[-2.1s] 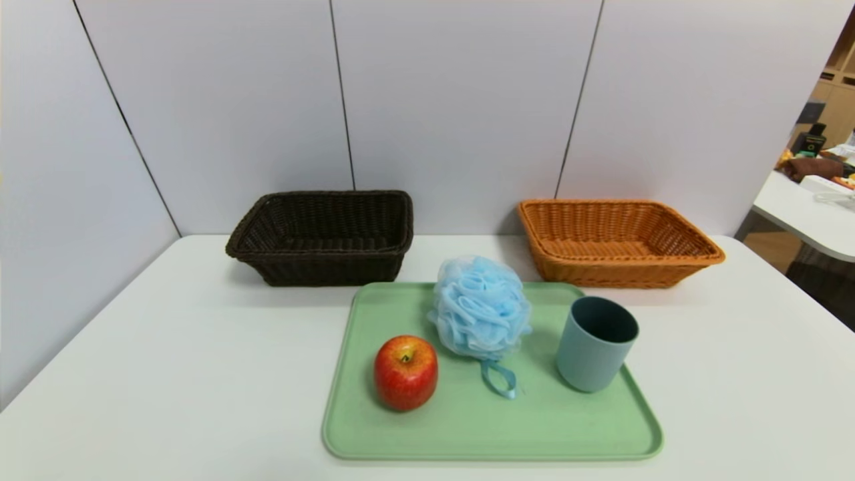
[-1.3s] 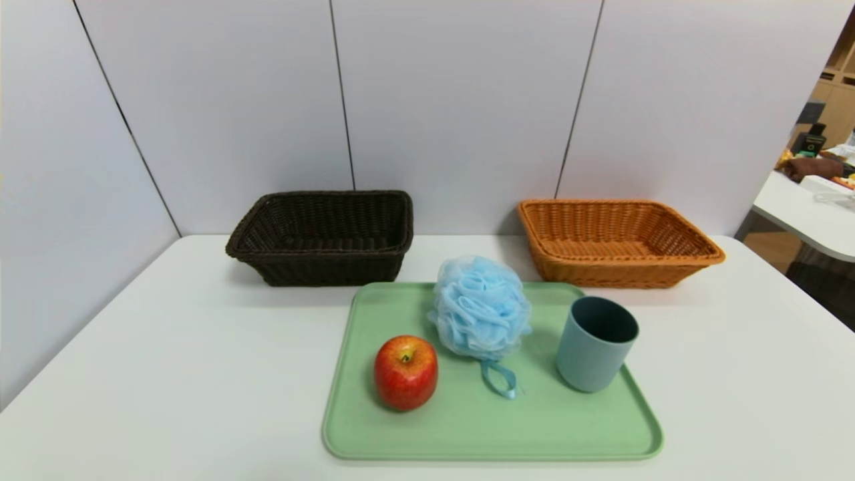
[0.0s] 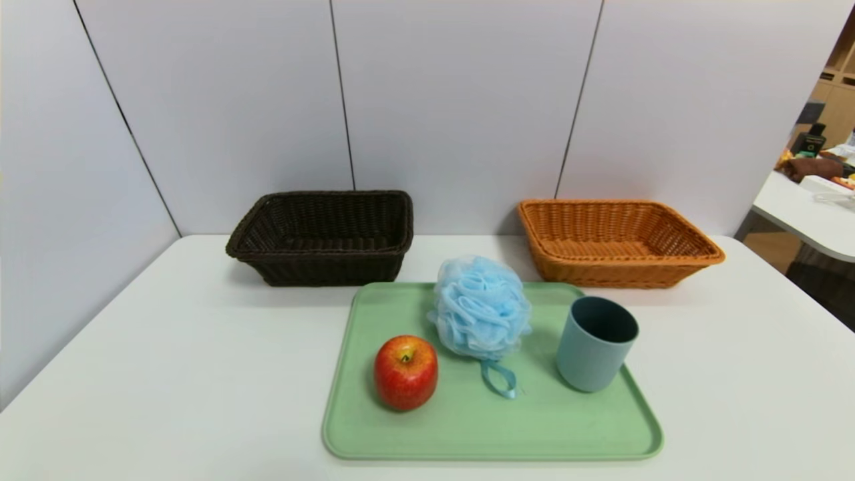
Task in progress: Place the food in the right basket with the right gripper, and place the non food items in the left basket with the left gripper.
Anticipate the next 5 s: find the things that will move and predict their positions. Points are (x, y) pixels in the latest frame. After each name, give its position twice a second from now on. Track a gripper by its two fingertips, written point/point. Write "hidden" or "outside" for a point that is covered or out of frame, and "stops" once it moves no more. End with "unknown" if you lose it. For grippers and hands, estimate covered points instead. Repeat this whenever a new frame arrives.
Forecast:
blue-gray cup: (597, 343) (597, 343) (597, 343) (597, 343) (597, 343) (597, 343) (597, 343) (598, 343) (600, 341) (599, 333) (586, 289)
robot's left gripper: outside outside/(67, 440) (112, 307)/(178, 342) (207, 325)/(242, 380) (249, 339)/(274, 400) (258, 344)/(282, 404) (259, 348)/(283, 406) (259, 348)/(283, 406) (259, 348)/(283, 407) (258, 351)/(282, 410) (253, 354)/(277, 416)
robot's right gripper: outside outside (799, 429)/outside (733, 431)/(785, 386) (679, 418)/(727, 374) (629, 390)/(674, 347) (597, 371)/(643, 332) (570, 359)/(618, 323) (565, 352)/(606, 322) (567, 342)/(599, 320) (557, 294)/(592, 275)

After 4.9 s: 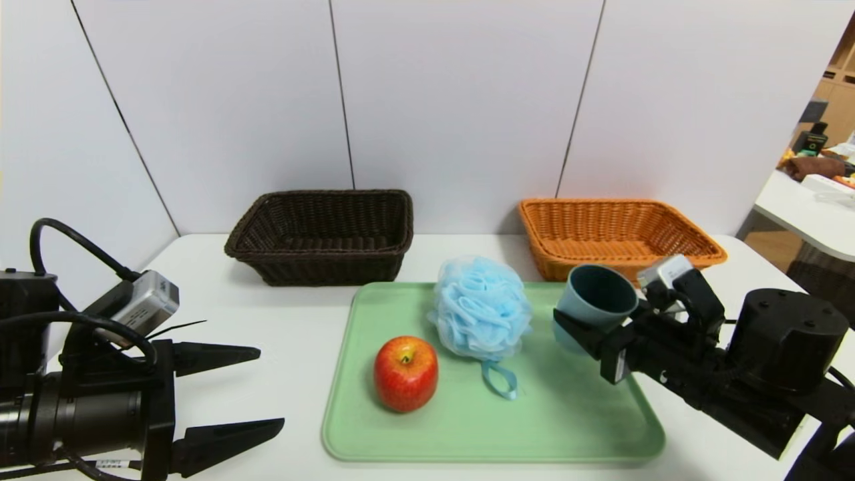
blue-gray cup: (594, 309) (564, 237) (527, 188) (464, 178) (422, 178) (391, 180) (378, 204) (375, 210) (374, 211) (360, 217) (331, 230)
robot's left gripper: (255, 355)/(279, 416) (251, 353)/(276, 415) (252, 355)/(277, 415) (251, 365)/(276, 426) (240, 363)/(266, 425) (233, 363)/(260, 426) (229, 363)/(257, 425) (229, 364)/(257, 426) (228, 363)/(256, 424) stops
robot's right gripper: (562, 313)/(596, 293) (537, 250)/(572, 233) (501, 192)/(537, 176) (437, 181)/(472, 165) (397, 178)/(430, 163) (366, 180)/(398, 165) (353, 207)/(384, 190) (351, 213)/(381, 196) (351, 212)/(381, 195) (346, 213)/(385, 191) (347, 202)/(393, 178)

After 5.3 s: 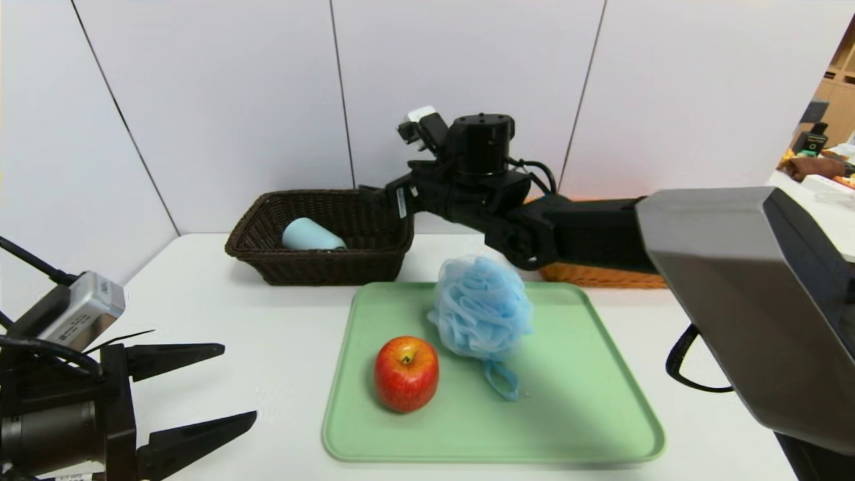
robot's left gripper: (219, 350)/(251, 408) (212, 338)/(246, 394) (210, 340)/(244, 396) (208, 340)/(242, 400) (242, 300)/(271, 361) (353, 242)/(383, 296) (424, 248)/(462, 291) (453, 258)/(492, 301) (465, 276)/(504, 318) (470, 284)/(507, 326) (480, 290)/(498, 310)
robot's right gripper: (366, 183)/(414, 161) (421, 157)/(473, 143) (479, 192)/(535, 174) (570, 241)/(630, 217) (629, 319)/(689, 288) (630, 350)/(688, 315) (626, 354)/(684, 320) (624, 353)/(682, 321) (633, 353)/(693, 324) stops

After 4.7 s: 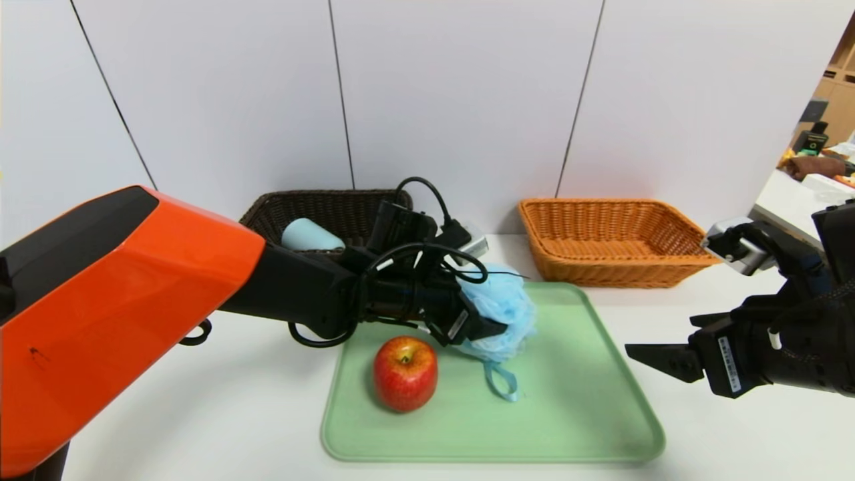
light blue bath pouf: (489, 315) (492, 310) (471, 260) (443, 199) (353, 171) (338, 195) (366, 220) stops
robot's left gripper: (473, 288)/(504, 323) (485, 289)/(493, 298) (484, 248)/(490, 254) (432, 178)/(438, 182) (340, 153)/(345, 155) (327, 176)/(333, 178) (318, 174)/(348, 187) (299, 151)/(343, 164) (257, 207)/(308, 227) (220, 291)/(268, 336) (192, 343)/(233, 415)
robot's right gripper: (634, 351)/(695, 322) (636, 348)/(696, 320) (640, 346)/(702, 317) (646, 344)/(708, 315) (648, 345)/(709, 315) (647, 349)/(708, 319) (650, 348)/(712, 318) (649, 344)/(710, 313) (612, 338)/(670, 305) (507, 318)/(562, 278) (448, 306)/(506, 266)

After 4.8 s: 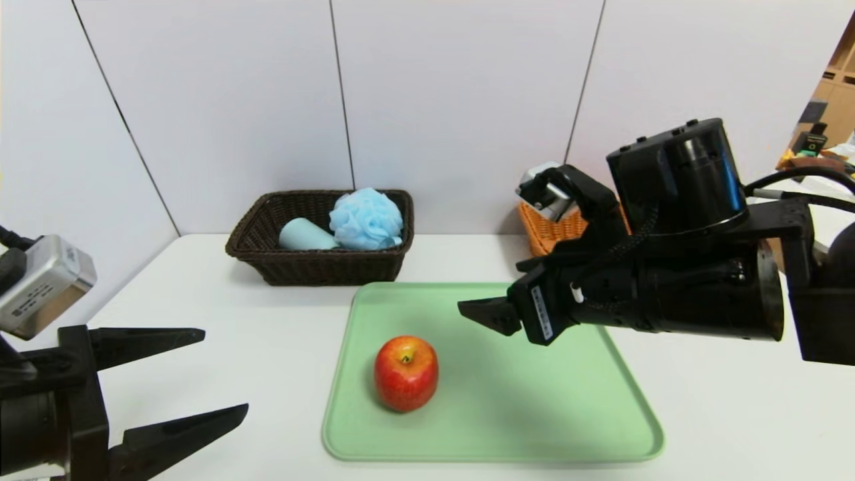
red apple: (405, 373) (405, 373) (405, 373) (405, 373) (405, 373) (405, 373) (405, 370) (425, 331) (495, 277) (568, 221) (609, 209)
robot's left gripper: (200, 334)/(242, 399) (188, 342)/(229, 415) (190, 340)/(232, 411) (193, 339)/(235, 409) (192, 339)/(234, 409) (192, 339)/(234, 409) (192, 339)/(234, 409) (191, 336)/(234, 405) (191, 324)/(234, 393) stops
robot's right gripper: (467, 310)/(524, 269) (417, 307)/(478, 272) (396, 335)/(459, 301) (382, 356)/(445, 317) (369, 380)/(431, 335) (370, 398)/(429, 350) (380, 396)/(423, 360) (398, 354)/(442, 324) (474, 261)/(517, 248) (553, 196)/(594, 194) (589, 210)/(627, 210)

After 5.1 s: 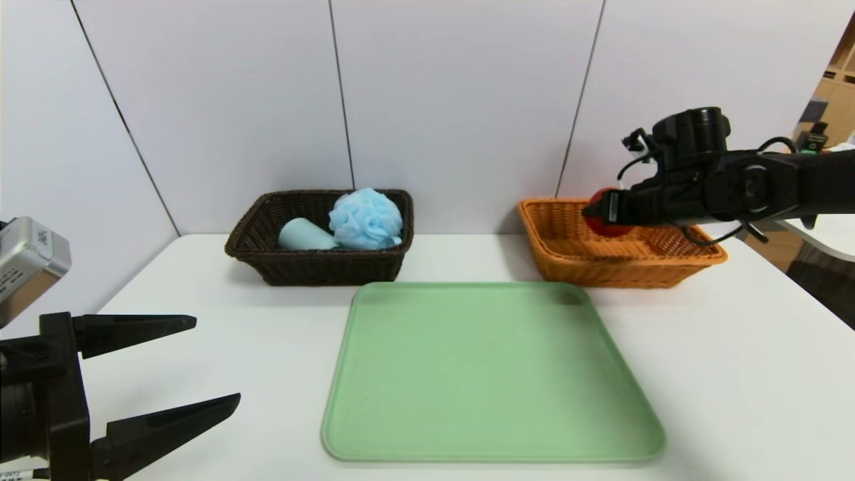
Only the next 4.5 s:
red apple: (611, 212) (602, 234) stops
robot's left gripper: (190, 322)/(233, 390) (190, 323)/(233, 391) (190, 323)/(233, 391) (184, 320)/(228, 389) (149, 323)/(199, 394) (108, 345)/(167, 417) (80, 392)/(144, 466) (34, 445)/outside outside outside
robot's right gripper: (589, 213)/(627, 214) (584, 234)/(620, 235) (579, 234)/(624, 234) (590, 213)/(640, 214) (642, 195)/(707, 196) (730, 279)/(812, 273) (854, 400)/outside outside outside outside

